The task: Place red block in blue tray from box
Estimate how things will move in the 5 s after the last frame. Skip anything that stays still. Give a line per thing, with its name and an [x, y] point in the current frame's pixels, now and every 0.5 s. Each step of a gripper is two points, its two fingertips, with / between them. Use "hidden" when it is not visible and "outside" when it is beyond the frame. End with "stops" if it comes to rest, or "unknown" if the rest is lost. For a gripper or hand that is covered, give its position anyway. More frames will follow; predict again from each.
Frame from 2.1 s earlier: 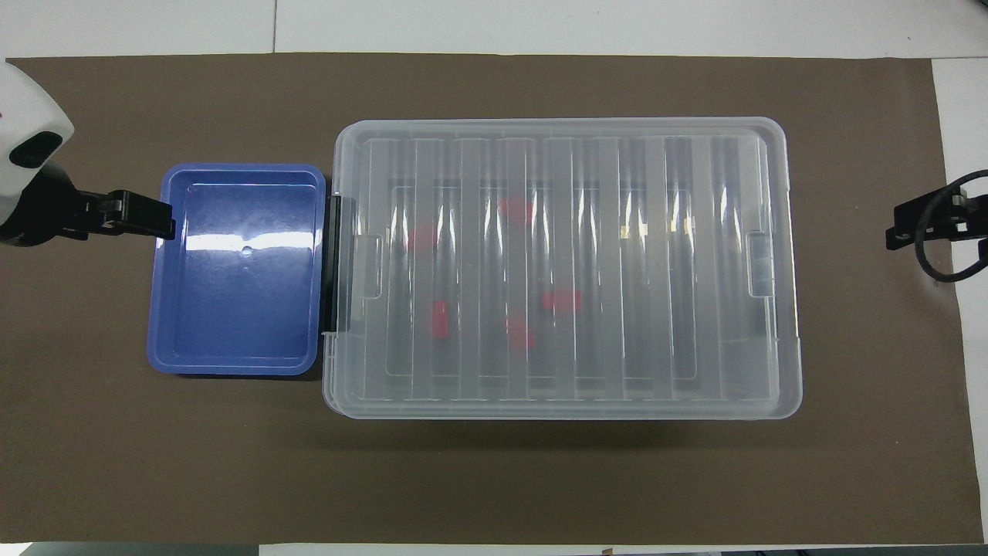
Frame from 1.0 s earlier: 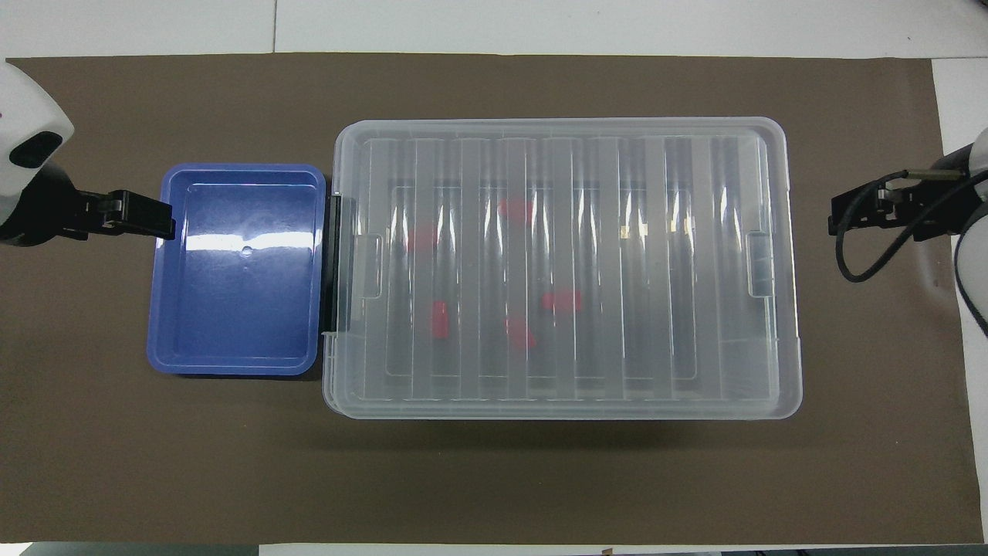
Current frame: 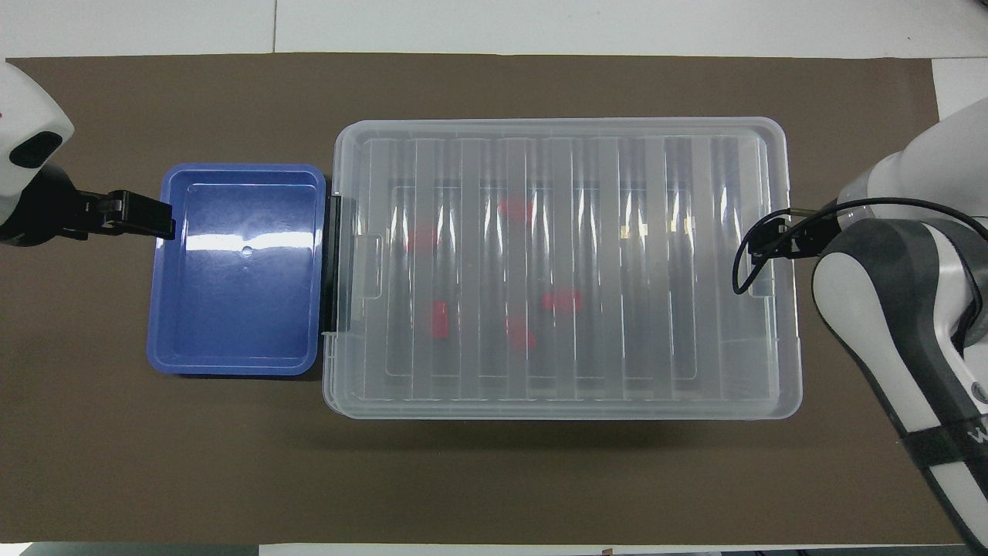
clear plastic box lid: [565, 269] [565, 269] [605, 270] [638, 271] [667, 272] [695, 273] [719, 273] [731, 274] [741, 275] stops
robot's left gripper: [162, 225]/[81, 227] [162, 226]/[81, 228] [165, 227]/[83, 228] [205, 222]/[125, 220] [307, 240]/[235, 239] [380, 265]/[315, 265] [430, 285]/[374, 289] [450, 297]/[399, 303] [456, 301]/[410, 309] [456, 302]/[413, 311] [444, 308]/[425, 313]
robot's right gripper: [826, 265]/[761, 256] [848, 273]/[784, 266] [879, 272]/[815, 268] [910, 272]/[847, 272] [938, 271]/[876, 275] [967, 271]/[906, 278] [986, 272]/[926, 281] outside/[942, 286] outside/[948, 289] outside/[948, 283] outside/[947, 250]

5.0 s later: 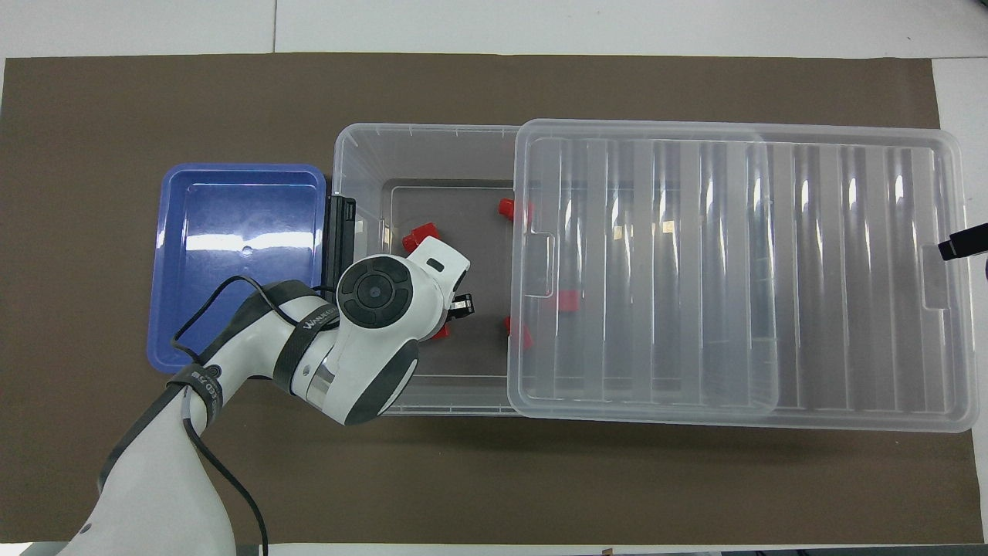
red block: [437, 323] [418, 320] [366, 305] [283, 281] [229, 279] [226, 276] [234, 282] [221, 273] stops
robot's left gripper: [444, 309]/[425, 313] [430, 302]/[408, 307] [376, 281]/[352, 289] [283, 254]/[259, 259] [237, 260]/[215, 263] [238, 261]/[218, 261] [251, 268]/[223, 268] [216, 249]/[156, 252] [153, 213]/[78, 219] [123, 207]/[43, 214] [123, 211]/[42, 218]
robot's right gripper: outside/[947, 250] outside/[927, 231] outside/[925, 229] [948, 220]/[874, 224] [955, 234]/[879, 237] [964, 228]/[885, 229] [968, 228]/[889, 227] [967, 227]/[888, 227] [972, 228]/[893, 227] outside outside

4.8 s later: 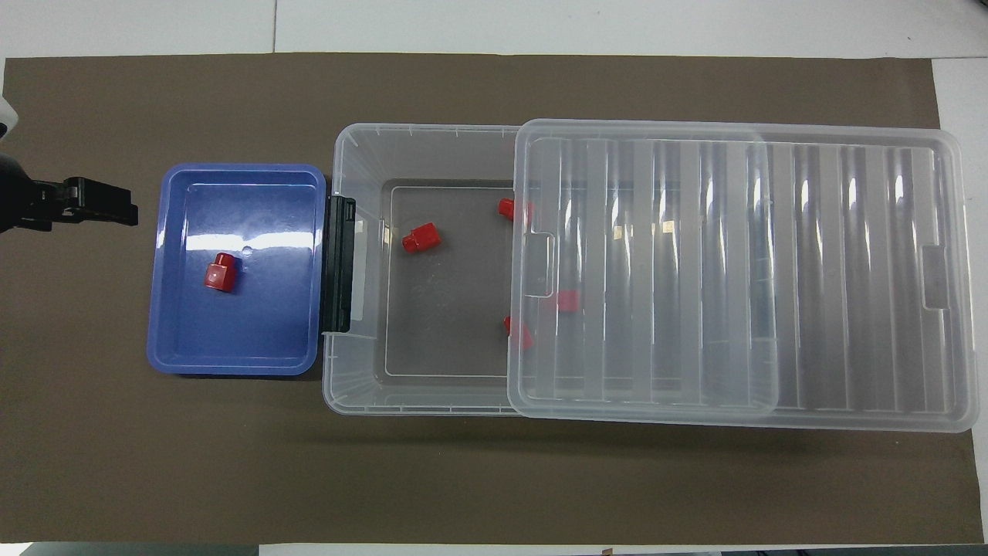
clear plastic box lid: [741, 275] [741, 275] [731, 273] [681, 270] [639, 269] [607, 269] [588, 268] [576, 267] stops
robot's left gripper: [124, 211]/[43, 218] [118, 215]/[37, 222] [111, 219]/[28, 226] stops
robot's right gripper: outside [983, 275]/[982, 275] [956, 267]/[955, 267] [914, 257]/[914, 257] [867, 254]/[867, 254] [833, 250]/[833, 250] [812, 245]/[812, 245] [803, 245]/[803, 245] [797, 245]/[797, 245] [803, 245]/[802, 245] [892, 247]/[888, 246]

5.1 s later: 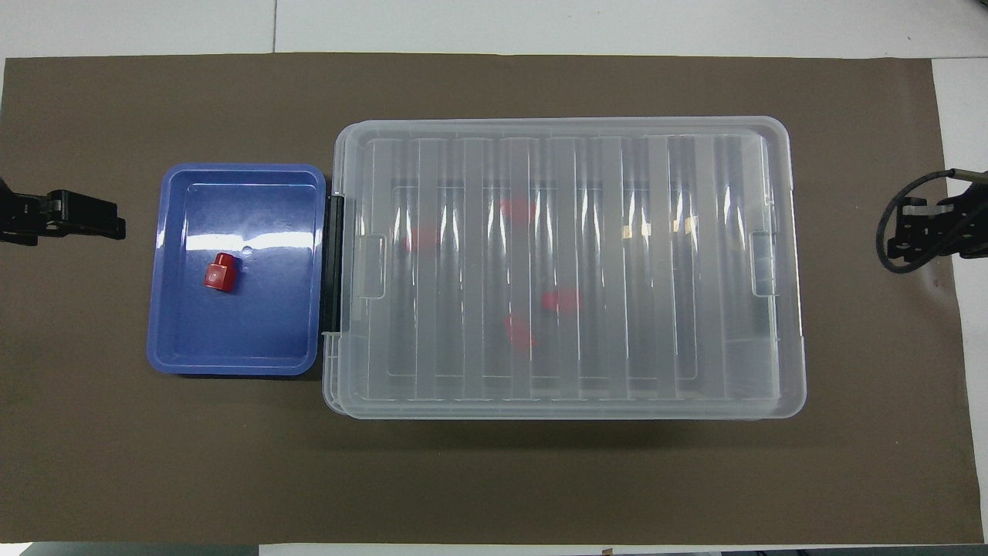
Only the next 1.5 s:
robot's right gripper: [906, 250]/[895, 248] outside/[923, 243] stops

